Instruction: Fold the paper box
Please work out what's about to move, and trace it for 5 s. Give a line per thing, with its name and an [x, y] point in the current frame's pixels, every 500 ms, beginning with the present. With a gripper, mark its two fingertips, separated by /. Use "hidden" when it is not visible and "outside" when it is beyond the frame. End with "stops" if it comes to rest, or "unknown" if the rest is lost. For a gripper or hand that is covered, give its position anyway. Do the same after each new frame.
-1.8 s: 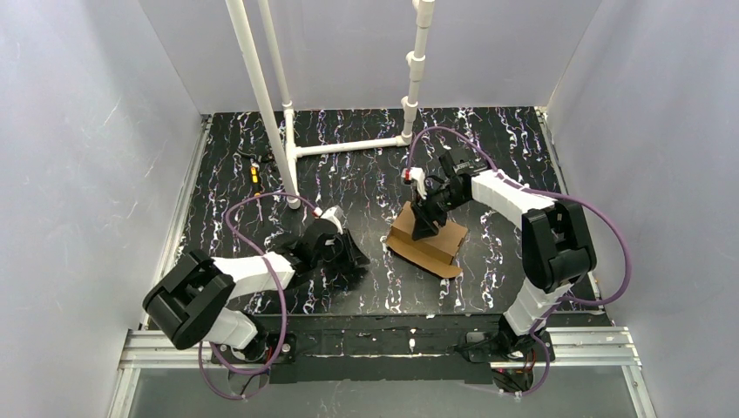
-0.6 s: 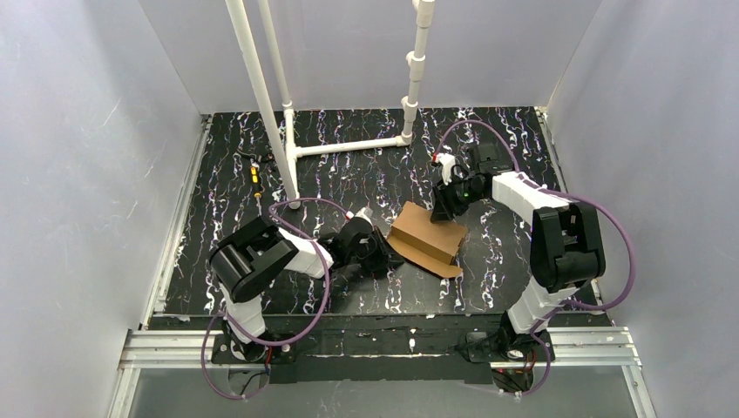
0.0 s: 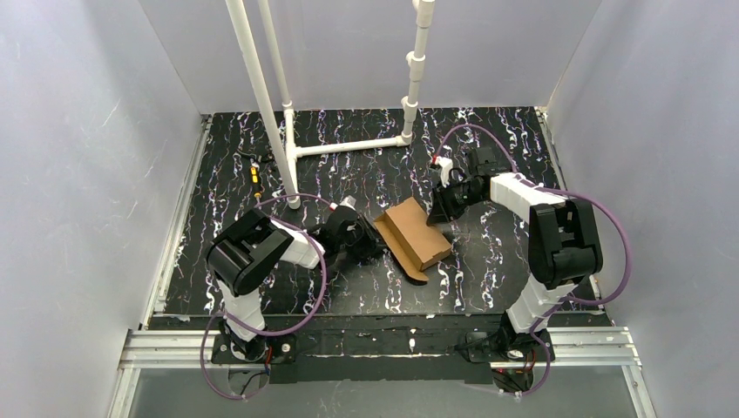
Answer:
robot's left gripper: [391, 243]/[391, 243] [358, 255]/[366, 254] [367, 255]/[383, 280] [402, 270]/[409, 301] [411, 268]/[417, 289] [417, 271]/[420, 280] [417, 272]/[417, 272] [415, 268]/[415, 268] stops
robot's right gripper: [426, 222]/[430, 219] [428, 231]/[437, 221] [434, 247]/[437, 222] [439, 251]/[438, 223] [438, 252]/[438, 224] [437, 253]/[437, 226] [437, 254]/[437, 228] [430, 240]/[436, 217] [423, 229]/[435, 216] stops

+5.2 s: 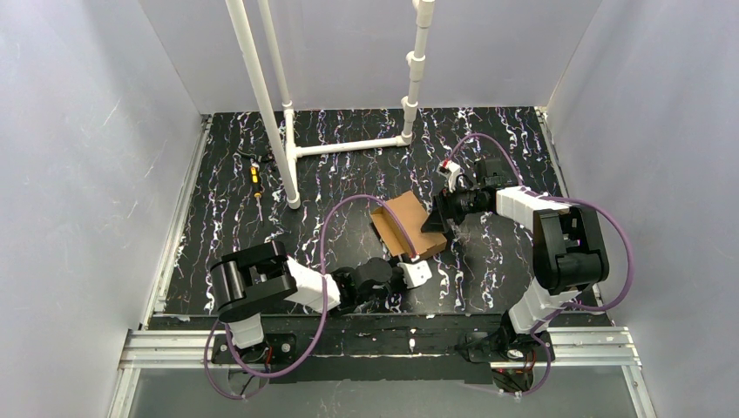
robot's left gripper: [414, 263]/[417, 272] [411, 265]/[414, 274] [414, 266]/[415, 271] [414, 264]/[415, 270] [414, 266]/[415, 269] [415, 264]/[415, 264] [411, 260]/[411, 260] [410, 260]/[410, 260] [409, 259]/[409, 259] [413, 258]/[413, 258] [416, 256]/[416, 256]

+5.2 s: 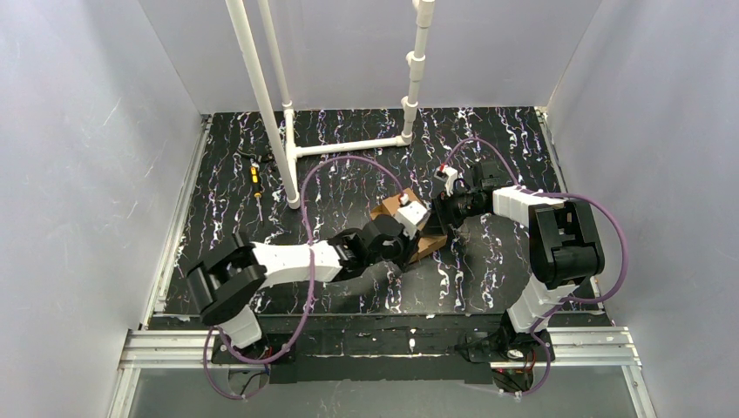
brown cardboard box: [409, 227] [409, 227] [409, 227] [411, 225] [408, 227] [402, 233] [397, 239] stops
robot's left gripper: [413, 241]/[419, 246] [356, 234]/[371, 233] [377, 245]/[377, 245] [399, 237]/[399, 237] [393, 241]/[393, 240] [362, 242]/[362, 242] [365, 233]/[365, 233] [361, 235]/[361, 235] [355, 241]/[355, 241] [367, 269]/[367, 269] [393, 277]/[393, 277]
robot's right gripper: [421, 233]/[433, 224] [421, 233]/[433, 224] [421, 233]/[433, 224] [419, 234]/[431, 225] [418, 235]/[429, 225] [413, 243]/[422, 231] [406, 251]/[413, 237] [402, 255]/[409, 240] [404, 255]/[411, 239] [406, 248]/[416, 236] [405, 247]/[414, 236]

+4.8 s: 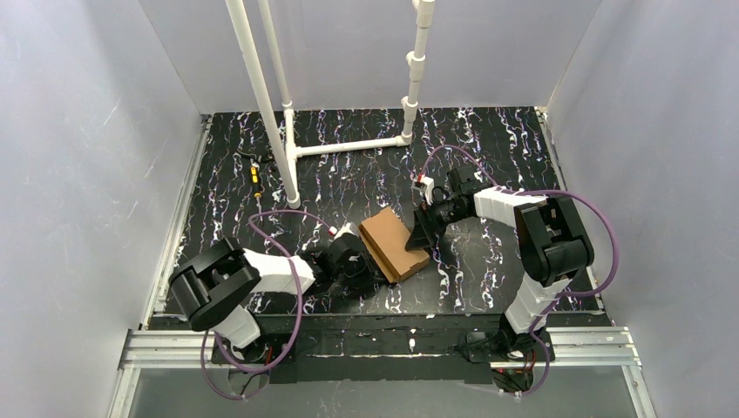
robot's left gripper: [387, 277]/[387, 277] [400, 274]/[400, 274] [389, 275]/[389, 275] [348, 254]/[348, 254] [358, 244]/[358, 244] [363, 236]/[363, 236] [351, 238]/[351, 238] [359, 225]/[359, 225] [354, 214]/[355, 213] [339, 241]/[355, 232] [356, 233]/[371, 223]
robot's right gripper: [406, 247]/[415, 235] [400, 249]/[408, 238] [405, 247]/[415, 234] [409, 226]/[420, 208] [386, 229]/[395, 219] [386, 227]/[393, 219] [386, 231]/[397, 220] [387, 227]/[397, 217] [388, 230]/[399, 219] stops

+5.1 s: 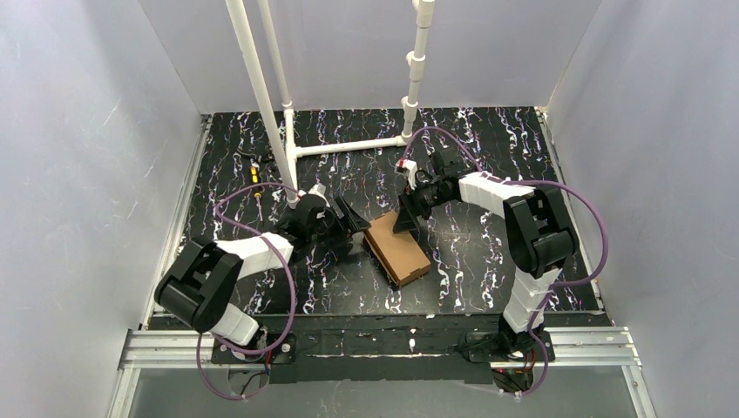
robot's left gripper: [354, 236]/[370, 226] [366, 226]/[369, 224] [365, 224]/[367, 223] [338, 258]/[346, 252] [370, 288]/[370, 288] [394, 283]/[394, 283] [382, 263]/[382, 263] [381, 260]/[381, 260] [395, 268]/[395, 268] [358, 246]/[359, 246] [379, 220]/[379, 220]
robot's right gripper: [393, 230]/[401, 219] [393, 229]/[398, 222] [391, 234]/[398, 223] [419, 242]/[425, 216] [438, 243]/[439, 239] [425, 264]/[425, 259] [430, 252]/[433, 244] [431, 255]/[433, 248] [428, 255]/[431, 249] [432, 240]/[438, 231] [413, 218]/[420, 212]

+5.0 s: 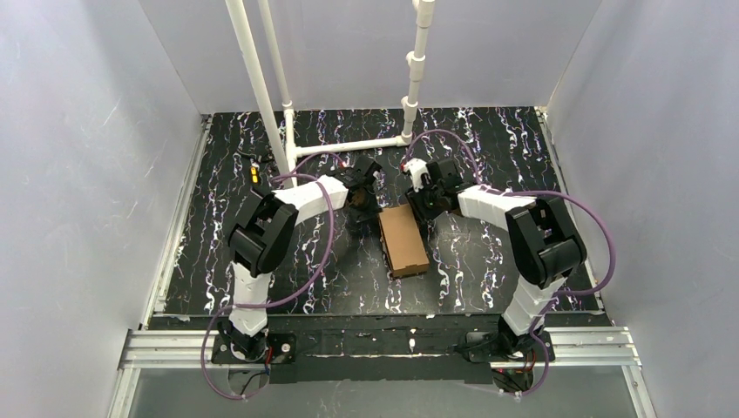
robot's left gripper: [377, 221]/[377, 221] [371, 257]/[372, 257] [390, 264]/[392, 263] [346, 262]/[370, 257] [378, 250]/[399, 244] [381, 251]/[399, 243] [380, 247]/[397, 239] [381, 245]/[399, 235] [393, 239]/[408, 228] [395, 237]/[402, 231] [363, 196]/[376, 196]
robot's right gripper: [415, 216]/[424, 210] [424, 228]/[436, 221] [431, 233]/[446, 224] [437, 232]/[453, 212] [431, 233]/[445, 219] [424, 232]/[434, 230] [424, 234]/[427, 234] [429, 232]/[431, 233] [430, 232]/[432, 233] [430, 233]/[436, 235] [450, 218]/[466, 207]

